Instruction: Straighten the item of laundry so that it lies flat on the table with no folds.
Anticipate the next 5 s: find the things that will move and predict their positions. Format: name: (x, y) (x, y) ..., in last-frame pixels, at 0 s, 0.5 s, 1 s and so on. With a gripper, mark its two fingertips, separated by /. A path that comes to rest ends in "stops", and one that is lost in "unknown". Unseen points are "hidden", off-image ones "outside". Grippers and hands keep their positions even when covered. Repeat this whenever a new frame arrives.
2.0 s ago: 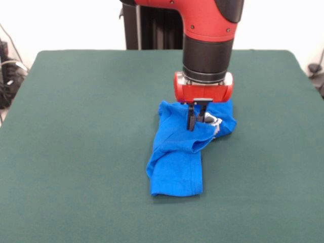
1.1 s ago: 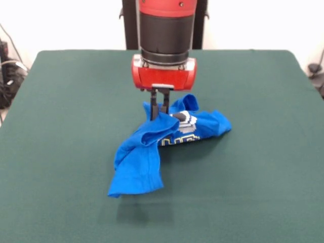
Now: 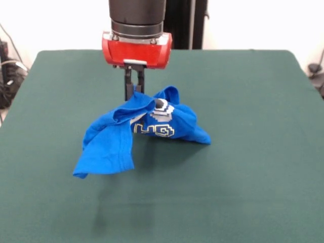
blue printed T-shirt: (136, 131) (139, 132) (140, 130) (134, 162) stops
gripper: (136, 100)/(136, 100) (140, 100)/(140, 100) (141, 97)/(141, 97) (151, 95)/(128, 93) (153, 103)/(131, 101) (165, 122)/(144, 121) (178, 135)/(159, 134) (178, 138)/(159, 137) (177, 138)/(159, 137) (176, 138)/(159, 138) (165, 139)/(165, 139)

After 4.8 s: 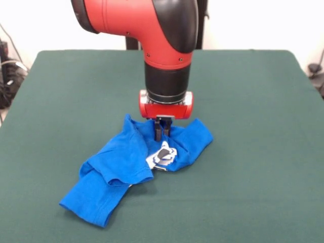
blue printed T-shirt: (135, 163) (135, 163) (138, 158) (157, 130) (185, 86) (194, 58) (191, 59) (195, 119) (195, 125) stops
gripper: (165, 139)/(164, 139) (165, 139)/(165, 139) (167, 131)/(167, 131) (171, 91)/(171, 91) (191, 33)/(191, 33) outside outside outside outside (169, 47)/(143, 42) (166, 92)/(145, 89)

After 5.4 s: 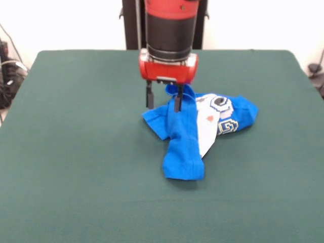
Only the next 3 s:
blue printed T-shirt: (195, 125) (195, 125) (195, 125) (195, 126) (195, 126) (193, 127) (175, 134)
gripper: (177, 110)/(157, 108) (183, 116)/(164, 114) (184, 128)/(164, 126) (176, 141)/(176, 141) (175, 141)/(175, 141) (173, 142)/(173, 142) (139, 141)/(139, 141)

